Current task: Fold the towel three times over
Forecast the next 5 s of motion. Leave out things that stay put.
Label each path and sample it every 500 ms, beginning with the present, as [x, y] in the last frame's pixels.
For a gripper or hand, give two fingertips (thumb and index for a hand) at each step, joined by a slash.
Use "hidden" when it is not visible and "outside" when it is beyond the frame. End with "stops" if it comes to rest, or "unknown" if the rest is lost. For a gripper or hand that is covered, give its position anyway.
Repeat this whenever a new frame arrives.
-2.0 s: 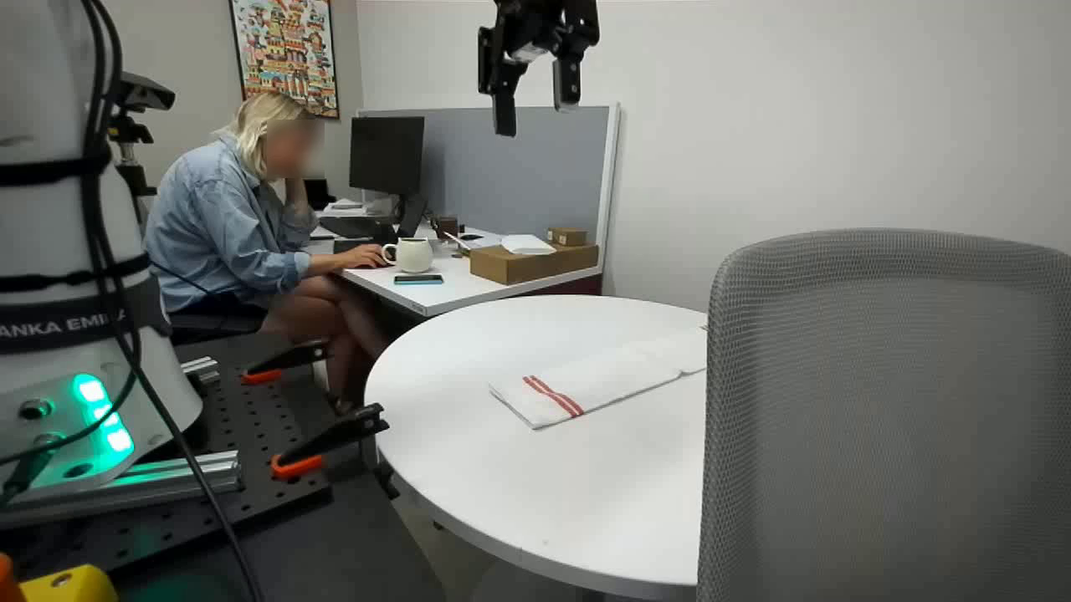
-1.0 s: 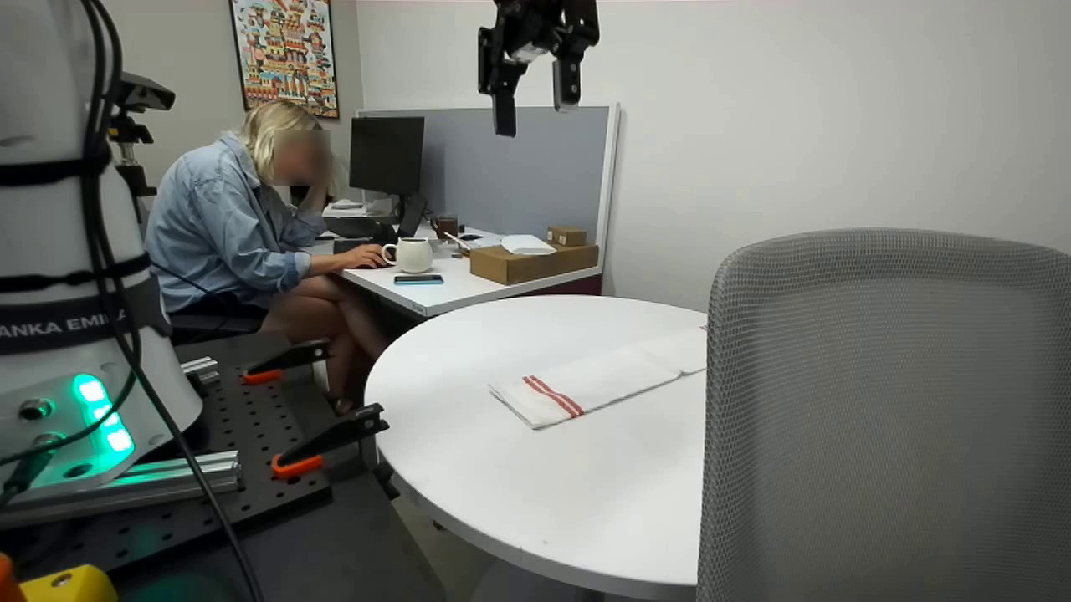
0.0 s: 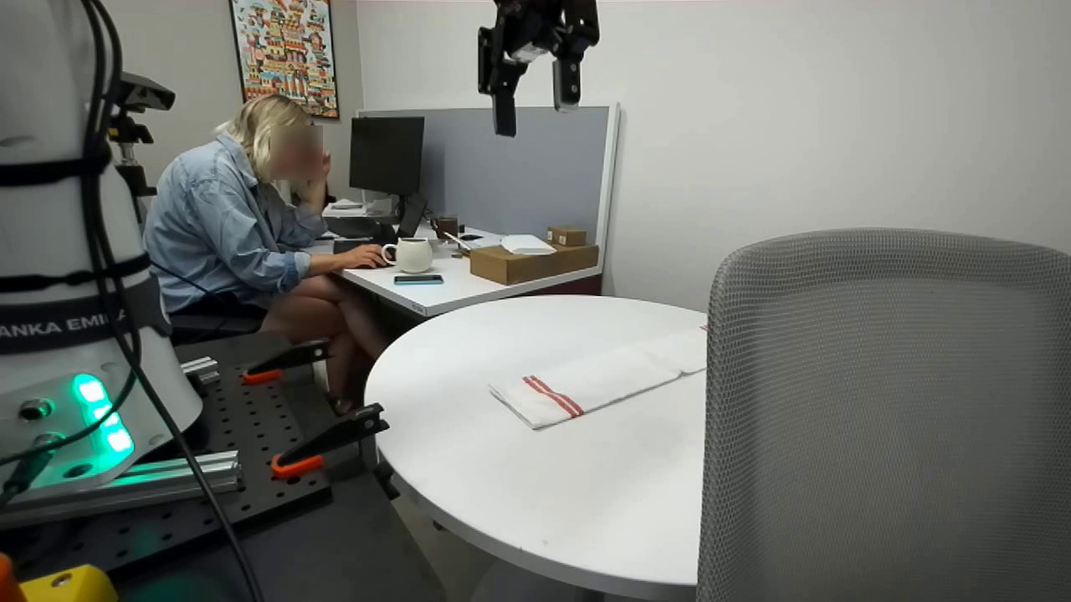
human hand on the left: [316, 162]/[320, 149] [300, 158]/[306, 144] [295, 159]/[298, 146] [295, 161]/[293, 152] [295, 164]/[288, 157] [292, 166]/[288, 160] stops
gripper: [569, 111]/[512, 137] [553, 140]/[517, 159] [535, 212]/[533, 209] [542, 254]/[564, 241] [522, 306]/[554, 287] [520, 355]/[552, 332] [524, 389]/[552, 366] [516, 414]/[547, 392] [520, 426]/[542, 407] [538, 419]/[543, 413] [542, 392]/[545, 388]

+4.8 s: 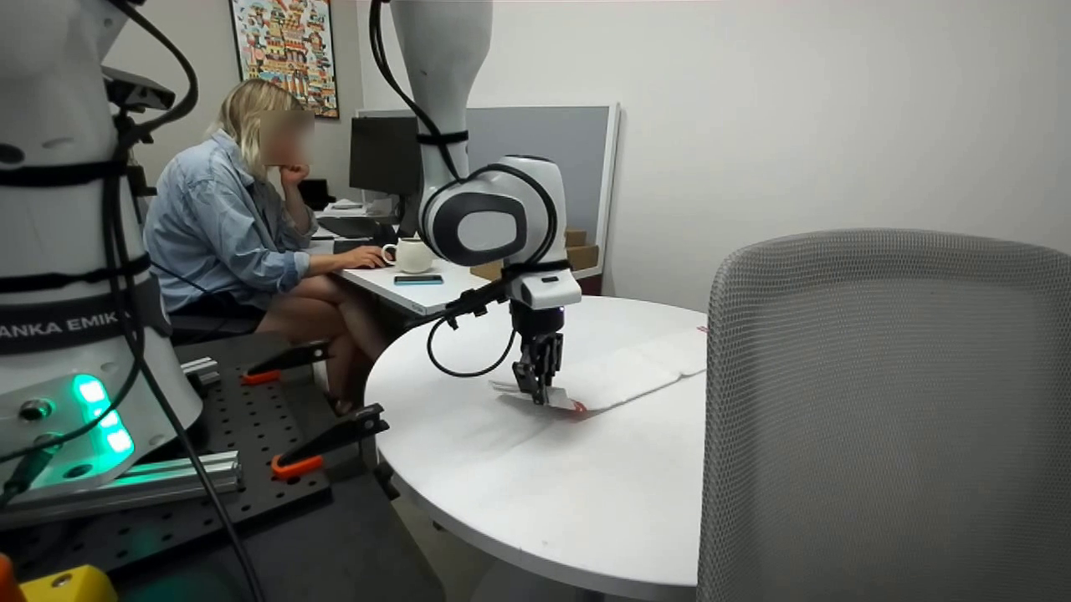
white towel with red stripes: [614, 371] [604, 366] [599, 357] [601, 328] [603, 281] [646, 245] [706, 259] [712, 266] [686, 279] [654, 308] [647, 316]
gripper: [541, 405]/[544, 402] [536, 368]/[539, 365] [546, 322]/[549, 318] [575, 265]/[577, 261] [584, 151]/[586, 148] [669, 91]/[669, 89] [756, 97]/[755, 96] [747, 106]/[746, 105] [687, 118]/[684, 117] [640, 191]/[636, 190] [633, 240]/[629, 239]

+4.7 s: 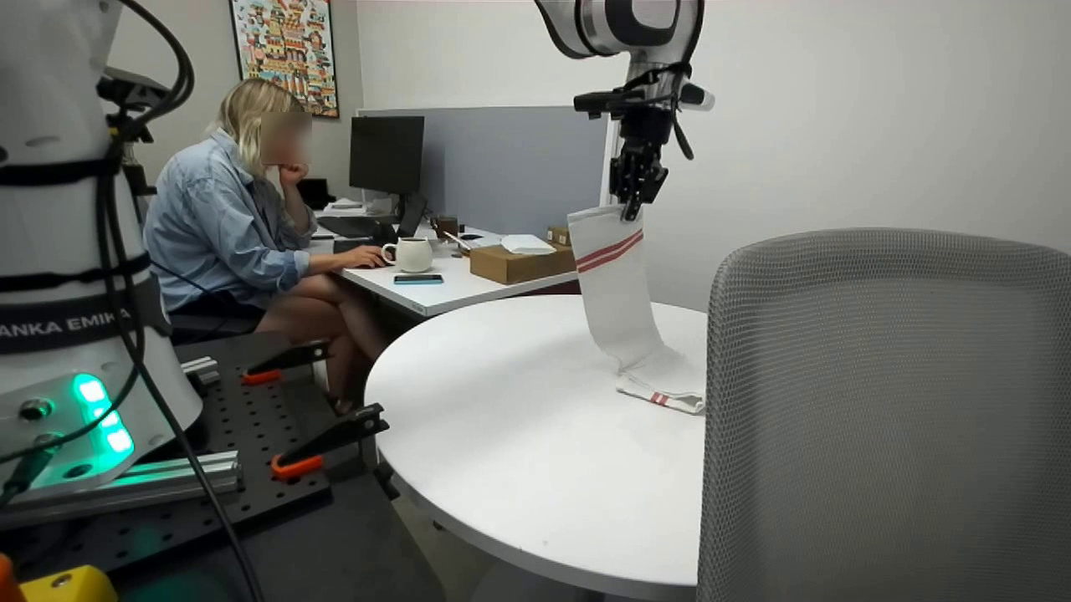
white towel with red stripes: [639, 321] [654, 312] [668, 302] [675, 291] [668, 284] [661, 292] [644, 301] [636, 318] [660, 326] [686, 333] [711, 339]
gripper: [629, 225]/[625, 223] [656, 236]/[652, 235] [709, 198]/[703, 198] [697, 159]/[690, 160] [686, 146]/[679, 147] [674, 165]/[667, 166] [650, 181]/[643, 181] [639, 208]/[633, 208] [684, 235]/[677, 236] [752, 211]/[745, 212] [774, 241]/[766, 242]

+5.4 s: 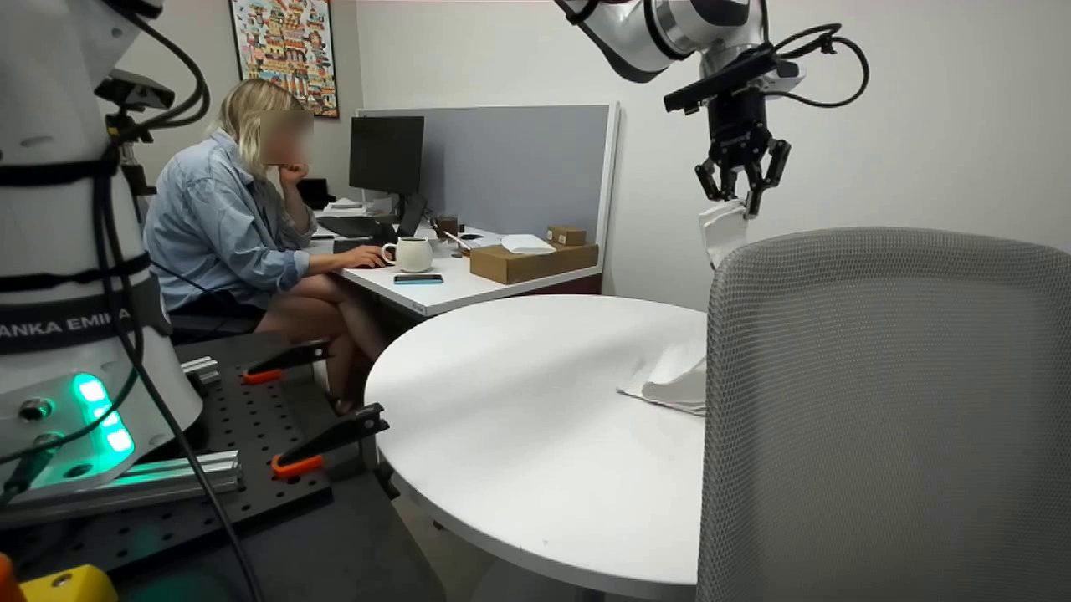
white towel with red stripes: [703, 333] [682, 327] [678, 348] [682, 359] [690, 371] [698, 376] [698, 379] [687, 375] [679, 374] [675, 381] [672, 380]
gripper: [752, 221]/[744, 223] [705, 206]/[699, 207] [700, 265]/[693, 266] [721, 292]/[714, 294] [740, 307]/[733, 309] [780, 308]/[773, 311] [774, 325]/[767, 327] [734, 332]/[727, 333] [682, 339]/[676, 339] [659, 362]/[653, 362] [641, 364]/[636, 364]

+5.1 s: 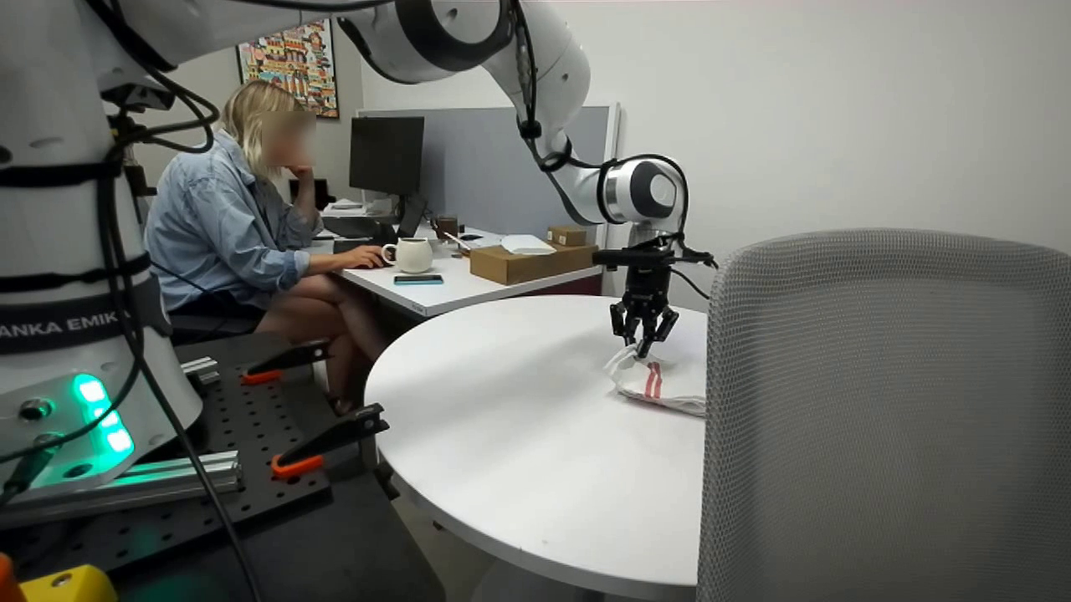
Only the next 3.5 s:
gripper: [640, 362]/[635, 361] [646, 349]/[641, 347] [656, 351]/[633, 345] [672, 339]/[633, 330] [684, 311]/[642, 304] [678, 290]/[635, 283] [626, 280]/[585, 272] [582, 274]/[543, 266]

